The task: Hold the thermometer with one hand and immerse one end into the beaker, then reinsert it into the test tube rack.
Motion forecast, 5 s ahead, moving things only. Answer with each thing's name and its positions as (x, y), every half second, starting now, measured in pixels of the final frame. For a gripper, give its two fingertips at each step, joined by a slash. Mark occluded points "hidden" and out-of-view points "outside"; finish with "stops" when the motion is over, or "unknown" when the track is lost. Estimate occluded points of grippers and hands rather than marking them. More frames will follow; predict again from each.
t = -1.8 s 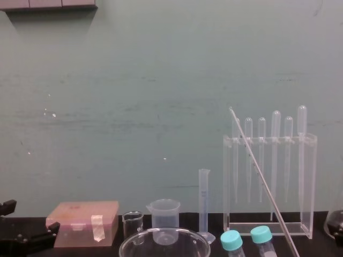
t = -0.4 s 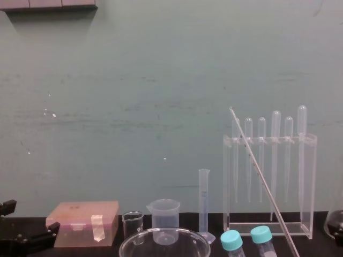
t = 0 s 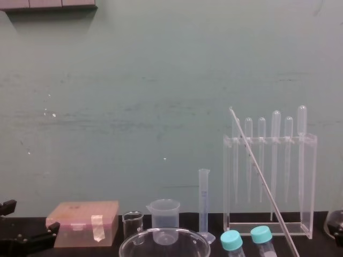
glass thermometer with red bulb: (270, 195) (270, 195) (270, 195) (270, 195) (270, 195) (270, 195) (270, 195) (272, 190) (281, 156) (284, 76) (229, 44)
right black gripper: (331, 226)/(342, 206) (320, 199)/(342, 190) (295, 164)/(324, 159) (244, 161)/(272, 157) (228, 159)/(257, 155) (228, 159)/(252, 155) (236, 157)/(243, 156) (243, 147)/(248, 147) (259, 102)/(263, 102) (277, 43)/(281, 44) outside

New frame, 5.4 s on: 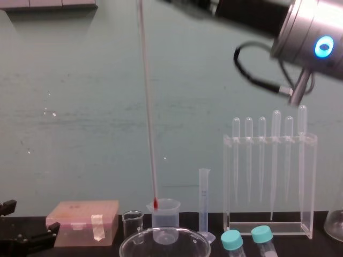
glass thermometer with red bulb: (146, 80) (145, 129) (145, 170) (147, 173) (148, 169) stops
right black gripper: (129, 0)/(133, 0) (128, 70)/(132, 68) (128, 128)/(133, 125) (130, 133)/(135, 130) (132, 129)/(137, 127) (133, 128)/(138, 125) (134, 128)/(139, 126) (134, 130)/(138, 127) stops

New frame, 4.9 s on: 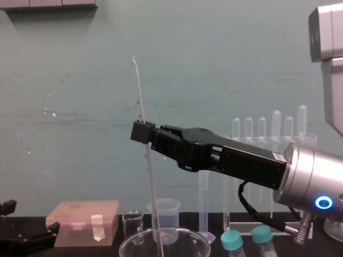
glass thermometer with red bulb: (150, 170) (148, 171) (150, 171) (151, 171) (151, 171) (151, 171) (150, 172) (151, 172) (159, 135) (195, 54) (274, 49)
right black gripper: (133, 131)/(138, 128) (132, 133)/(137, 131) (133, 133)/(138, 131) (134, 133)/(139, 130) (135, 133)/(140, 130) (135, 132)/(140, 130) (134, 134)/(139, 131) (135, 134)/(139, 131) (143, 79)/(148, 78) (171, 0)/(176, 0) outside

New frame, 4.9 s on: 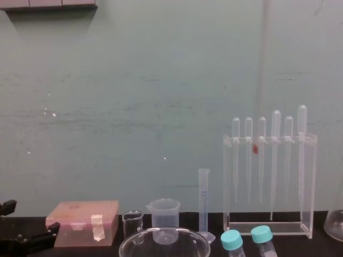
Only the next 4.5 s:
glass thermometer with red bulb: (264, 32) (316, 119) (309, 138) (303, 158) (297, 173) (294, 181) (286, 186) (273, 193) stops
right black gripper: outside (303, 41)/(308, 42) (296, 72)/(300, 73) (288, 104)/(292, 104) (281, 128)/(285, 127) (275, 139)/(280, 138) (271, 141)/(280, 137) (264, 142)/(282, 135) (279, 111)/(306, 107) outside

